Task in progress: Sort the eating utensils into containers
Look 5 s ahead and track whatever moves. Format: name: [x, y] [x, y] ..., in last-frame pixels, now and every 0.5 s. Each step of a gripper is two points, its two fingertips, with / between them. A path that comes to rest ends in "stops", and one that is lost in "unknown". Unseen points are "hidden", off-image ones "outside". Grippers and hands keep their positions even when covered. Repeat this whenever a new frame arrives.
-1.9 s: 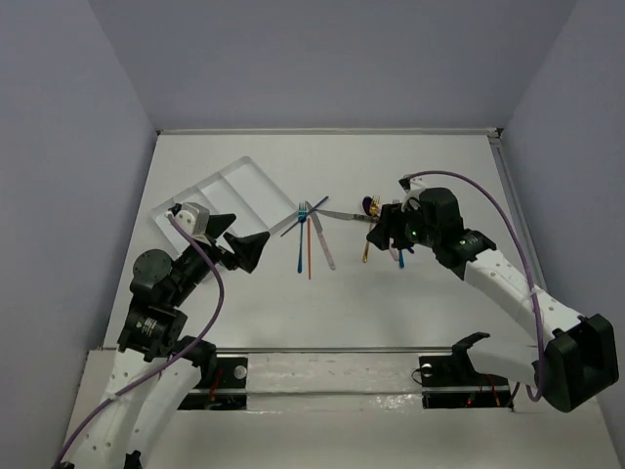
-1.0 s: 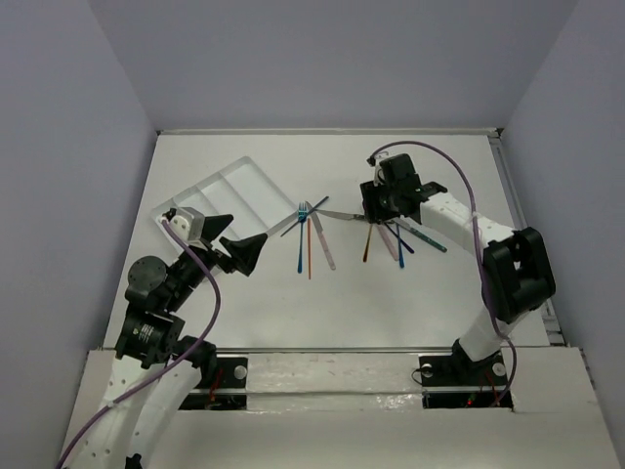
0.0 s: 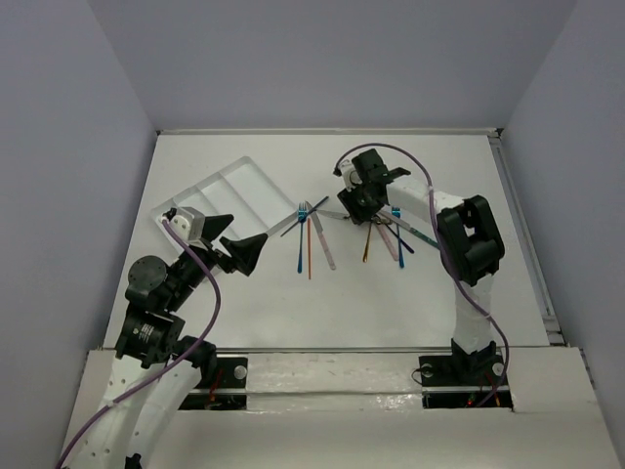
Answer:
dark-handled steel knife: [350, 217] [351, 223] [356, 212] [347, 201] [257, 177] [256, 188] [255, 200] stops
robot's left gripper: [233, 215]/[266, 232] [233, 215]/[266, 232] [233, 215]/[266, 232] [232, 215]/[265, 232] [223, 213]/[258, 227] [223, 213]/[258, 227] [223, 214]/[258, 228] [230, 219]/[263, 239] [232, 226]/[263, 251] stops
robot's right gripper: [352, 222]/[362, 214] [349, 224]/[352, 221] [358, 219]/[360, 218] [346, 208]/[348, 207] [259, 184]/[261, 183] [258, 196]/[260, 195] [264, 195]/[274, 189] [406, 214]/[426, 217] [412, 233]/[435, 231] [408, 232]/[417, 230] [409, 236]/[410, 236]

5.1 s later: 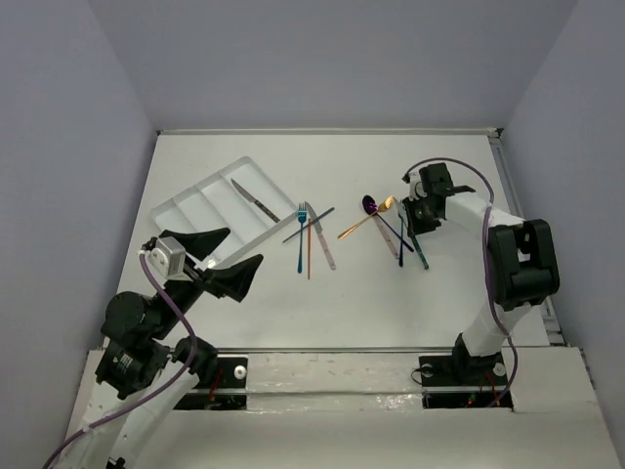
green-handled knife: [411, 234] [417, 210] [333, 201] [255, 182] [255, 185] [262, 195] stops
pink-handled knife: [320, 235] [320, 235] [320, 235] [320, 235] [320, 235] [320, 235] [320, 235] [321, 235] [326, 233] [336, 233] [332, 218]
robot's left gripper: [230, 229]/[262, 253] [231, 228]/[263, 252] [223, 221]/[257, 240] [220, 217]/[255, 232] stops
robot's right gripper: [409, 234]/[410, 234] [414, 213]/[416, 213] [331, 203]/[332, 203] [255, 185]/[257, 185] [255, 188]/[257, 187] [256, 196]/[265, 192] [307, 211]/[318, 207] [319, 249]/[330, 244] [330, 245]/[330, 245] [344, 242]/[344, 242] [367, 242]/[367, 242]

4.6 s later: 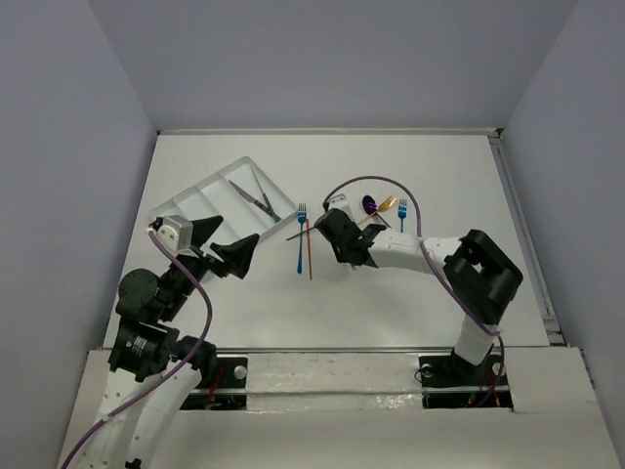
pink-handled knife: [338, 234] [330, 215] [293, 195] [245, 186] [247, 192] [259, 194] stops
dark blue chopstick: [314, 228] [313, 231] [312, 233] [312, 233] [312, 233] [312, 233] [312, 233] [312, 233] [312, 233] [318, 234] [327, 234]
robot's right gripper: [348, 248]/[348, 248] [367, 236]/[367, 236] [295, 204]/[295, 204] [247, 193]/[247, 193] [260, 208]/[260, 208] [261, 204]/[273, 196] [316, 226]/[321, 225] [318, 227]/[339, 227] [316, 225]/[334, 226] [324, 223]/[331, 223] [329, 223]/[329, 223]

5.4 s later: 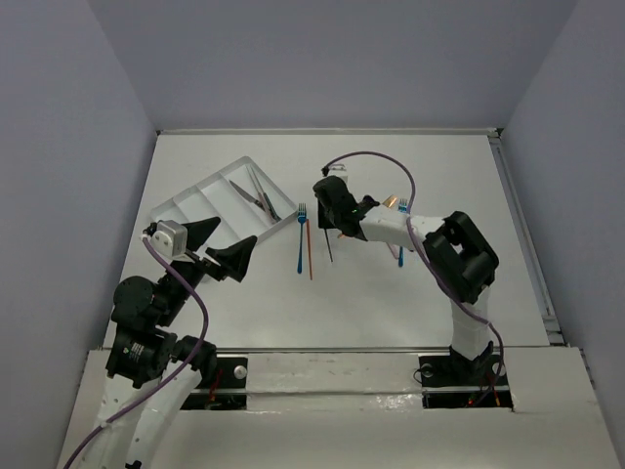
dark blue chopstick: [326, 231] [252, 189] [214, 203] [212, 213] [223, 225] stops
robot's left gripper: [220, 217]/[255, 234] [213, 215]/[249, 229] [212, 215]/[248, 226] [211, 215]/[248, 225] [212, 215]/[248, 226] [210, 216]/[247, 227] [229, 213]/[261, 216] [291, 235]/[297, 235] [303, 233]/[312, 233] [309, 231]/[315, 231] [311, 232]/[313, 232]
robot's right gripper: [323, 216]/[323, 216] [234, 183]/[234, 183] [197, 197]/[197, 197] [202, 205]/[204, 204] [221, 219]/[233, 212] [293, 217]/[300, 215] [326, 254]/[333, 251] [361, 250]/[367, 249] [378, 261]/[384, 260] stops

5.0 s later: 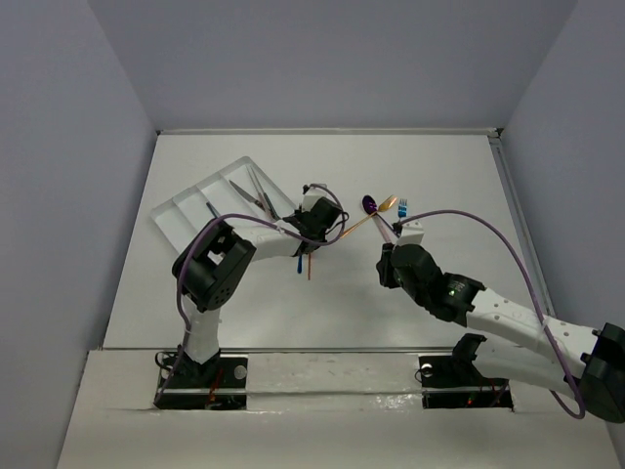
orange chopstick: [310, 249] [312, 232] [208, 204] [197, 228] [201, 234] stops
blue fork: [301, 236] [301, 236] [301, 236] [301, 236] [301, 236] [301, 236] [301, 236] [301, 236] [291, 222] [265, 185] [185, 225]
robot's left gripper: [310, 232]/[313, 232] [312, 209]/[313, 209] [198, 185]/[199, 185] [186, 214]/[187, 213] [190, 213]/[195, 210] [212, 190]/[223, 184] [295, 225]/[305, 225] [298, 238]/[307, 238] [305, 229]/[306, 229] [275, 180]/[276, 180] [174, 218]/[175, 217]

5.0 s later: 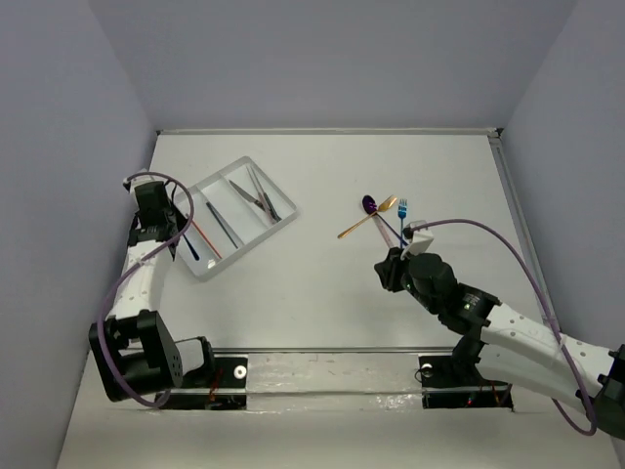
blue fork: [180, 228] [181, 235] [186, 242] stops
blue fork: [401, 232] [401, 232] [401, 232] [401, 232] [401, 232] [401, 231] [402, 230] [404, 216] [380, 214] [352, 224] [345, 227]
robot's left gripper: [174, 220]/[175, 220] [176, 232]/[178, 231] [169, 228]/[182, 218] [200, 186]/[225, 181] [223, 206]/[250, 209] [239, 217]/[266, 225] [239, 216]/[266, 224] [244, 217]/[267, 224] [291, 226]/[305, 230] [327, 233]/[340, 234] [338, 216]/[350, 216]
robot's right gripper: [375, 264]/[381, 263] [375, 264]/[380, 262] [376, 265]/[382, 264] [388, 265]/[396, 264] [402, 249]/[410, 250] [401, 244]/[408, 246] [400, 244]/[401, 244] [403, 236]/[403, 236] [380, 237]/[380, 237] [353, 245]/[353, 245] [346, 249]/[346, 249]

